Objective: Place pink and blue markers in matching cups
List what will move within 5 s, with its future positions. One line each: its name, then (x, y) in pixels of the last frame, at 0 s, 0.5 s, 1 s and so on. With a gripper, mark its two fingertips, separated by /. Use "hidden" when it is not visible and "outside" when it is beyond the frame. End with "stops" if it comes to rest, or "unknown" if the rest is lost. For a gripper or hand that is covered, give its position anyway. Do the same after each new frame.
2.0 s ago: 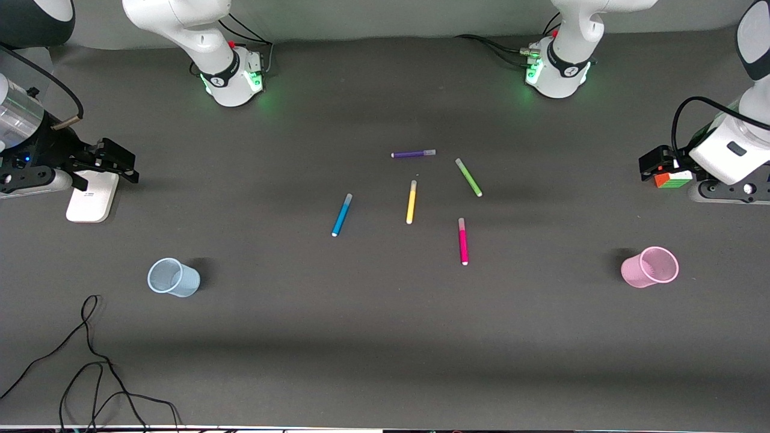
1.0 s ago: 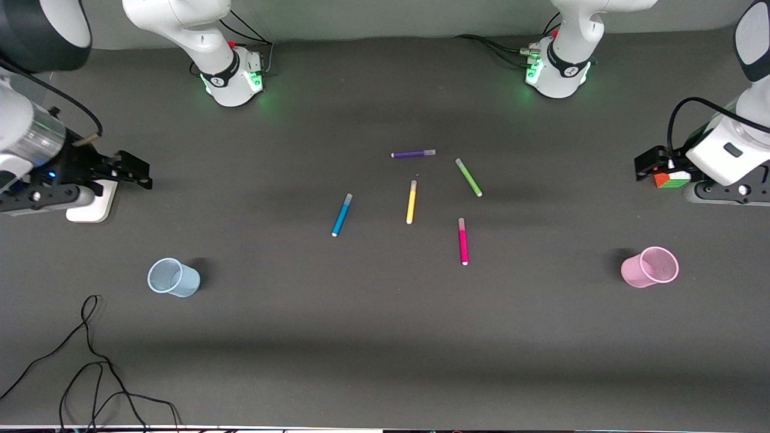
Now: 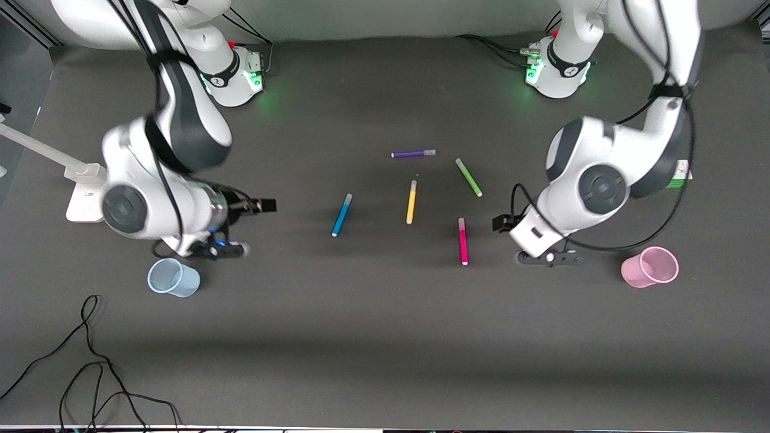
blue marker: (342, 215) (342, 215) (342, 215) (342, 215) (343, 216) (344, 216) (301, 226) (221, 249) (161, 272) (151, 275) (159, 276)
pink marker: (463, 241) (463, 241) (463, 241) hidden hidden hidden hidden hidden (655, 250) (676, 264) (666, 271)
robot's left gripper: (501, 228)/(539, 229) (469, 244)/(503, 244) (454, 241)/(481, 242) (454, 242)/(476, 242) (452, 243)/(472, 243) (458, 244)/(464, 245) (487, 242)/(493, 242) (579, 236)/(587, 238) (660, 249)/(669, 254) (663, 261)/(670, 266) (660, 272)/(666, 278)
robot's right gripper: (237, 209)/(272, 206) (290, 215)/(321, 219) (310, 229)/(337, 236) (323, 226)/(347, 232) (333, 227)/(341, 229) (335, 229)/(341, 231) (294, 240)/(301, 241) (208, 265)/(217, 265) (148, 286)/(158, 285) (139, 283)/(148, 281) (145, 283)/(155, 282)

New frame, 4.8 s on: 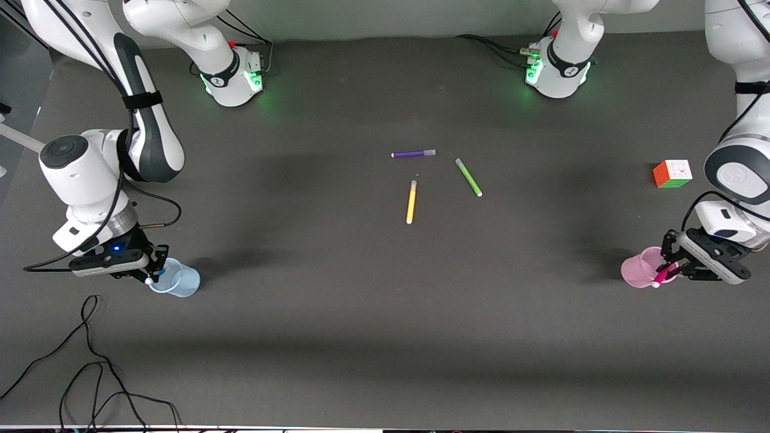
pink marker: (668, 272) (662, 271) (656, 268) (653, 265) stops
robot's left gripper: (659, 270)/(665, 276) (658, 274)/(664, 280) (644, 267)/(649, 273) (639, 264)/(644, 270) (639, 260)/(652, 278) (661, 275)/(667, 282) (674, 244)/(681, 249) (654, 202)/(670, 203) (631, 178)/(681, 175) (630, 173)/(681, 171) (636, 168)/(691, 168)
robot's right gripper: (146, 282)/(155, 280) (146, 284)/(156, 283) (149, 284)/(158, 282) (150, 285)/(161, 283) (137, 284)/(170, 279) (131, 278)/(171, 272) (105, 245)/(148, 236) (75, 195)/(121, 183) (80, 144)/(128, 134) (96, 161)/(141, 153) (94, 176)/(140, 167)

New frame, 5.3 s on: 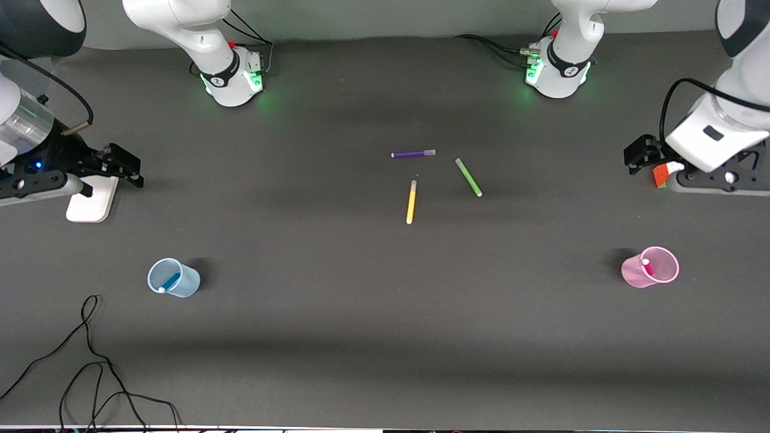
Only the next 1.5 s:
robot's left gripper: (634, 170)/(688, 171) (662, 169)/(716, 171) (654, 175)/(707, 178) (654, 176)/(706, 179)

